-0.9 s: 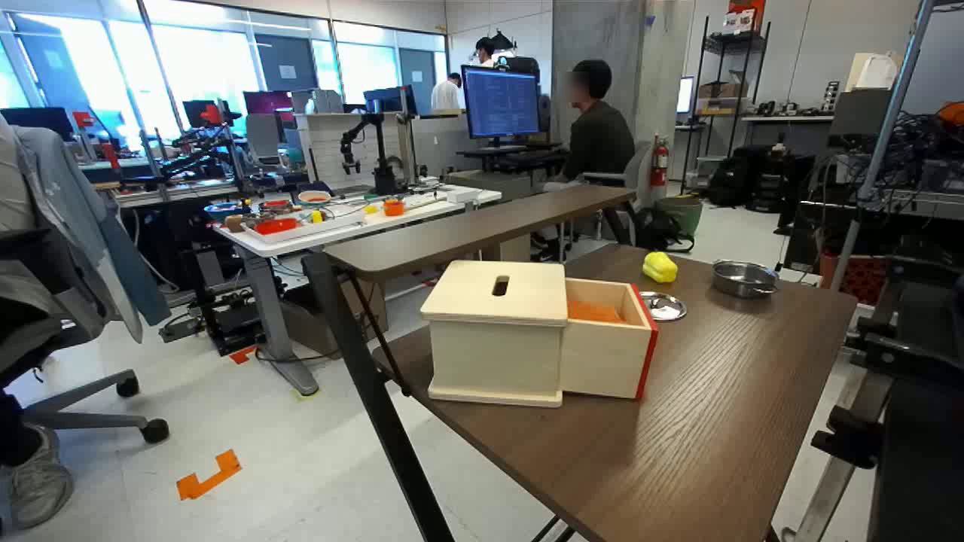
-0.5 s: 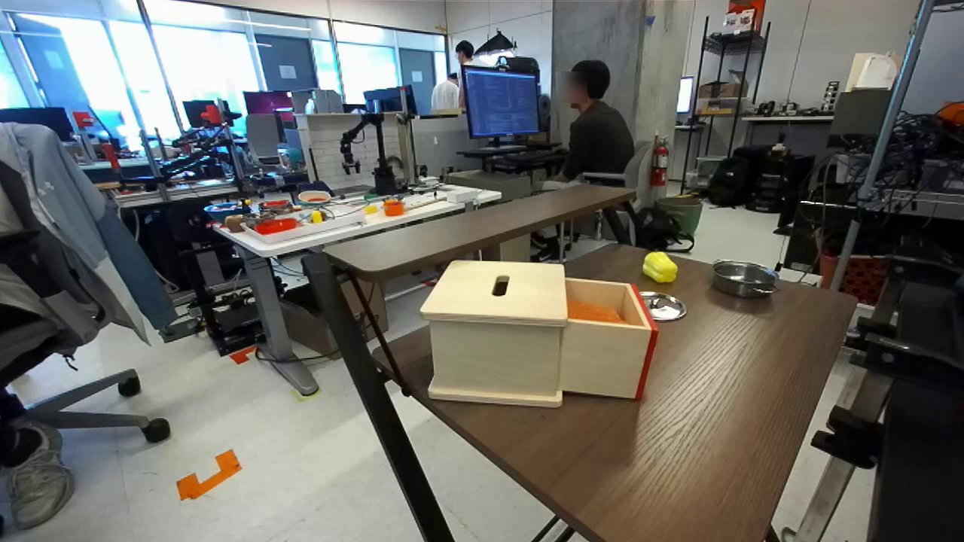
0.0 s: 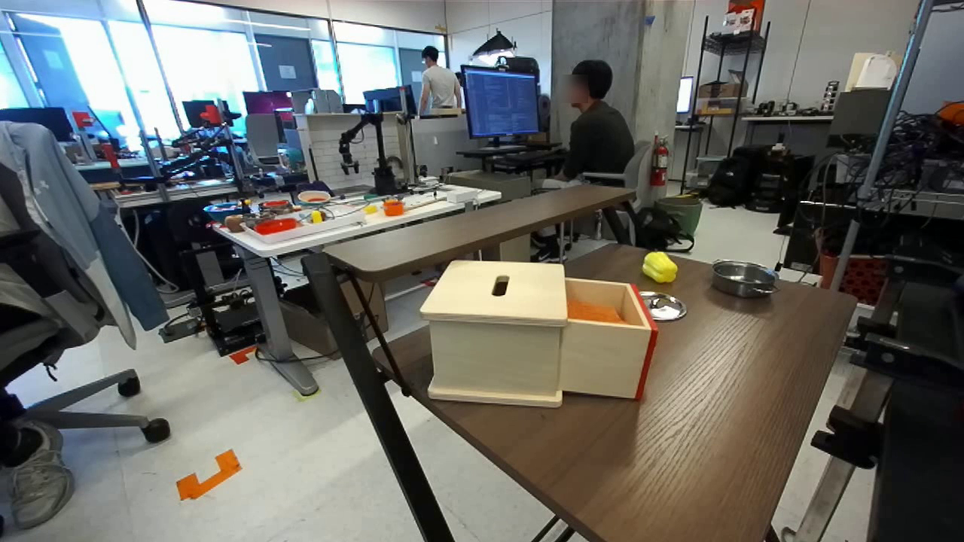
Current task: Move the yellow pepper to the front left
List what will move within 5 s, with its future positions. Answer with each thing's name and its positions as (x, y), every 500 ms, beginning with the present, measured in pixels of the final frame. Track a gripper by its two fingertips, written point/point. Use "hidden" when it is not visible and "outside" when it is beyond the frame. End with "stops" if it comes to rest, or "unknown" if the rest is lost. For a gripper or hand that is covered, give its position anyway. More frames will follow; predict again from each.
yellow pepper: (660, 268) (660, 268) (660, 268) (660, 268) (660, 267) (660, 260) (660, 252) (677, 256) (715, 271) (753, 287) (756, 305)
gripper: outside (946, 38)/(898, 25) (787, 138)/(728, 137) (717, 208)/(663, 213) (686, 235)/(637, 242) (675, 255)/(629, 263) (662, 260)/(637, 265) (681, 225)/(654, 228) (734, 219)/(700, 221) (774, 270)/(732, 270) (773, 315)/(728, 312)

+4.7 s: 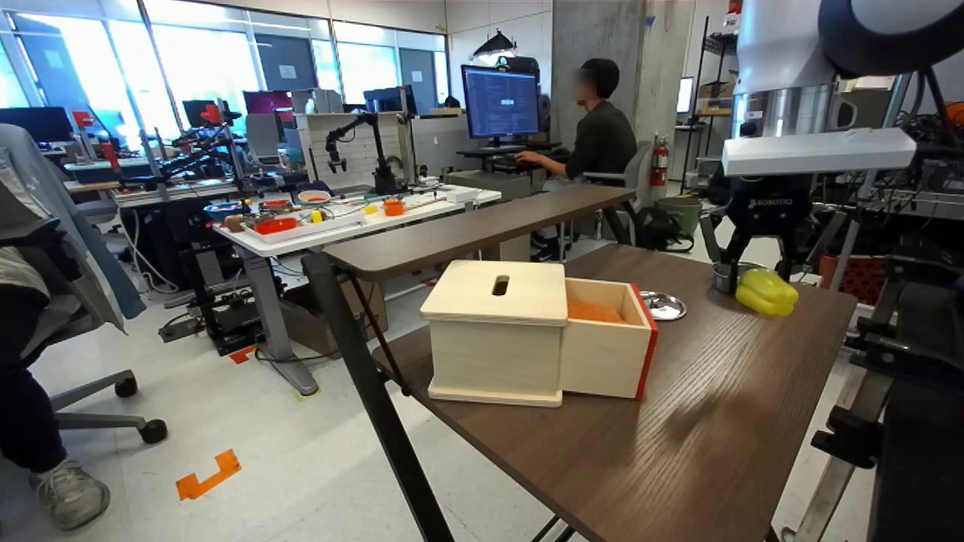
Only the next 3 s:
yellow pepper: (765, 292) (751, 311) (737, 330) (721, 337) stops
gripper: (779, 290)/(735, 289) (770, 319)/(726, 315) (749, 329)/(708, 325) (734, 332)/(689, 327) (738, 303)/(670, 295) (733, 225)/(667, 214) (736, 235)/(669, 224)

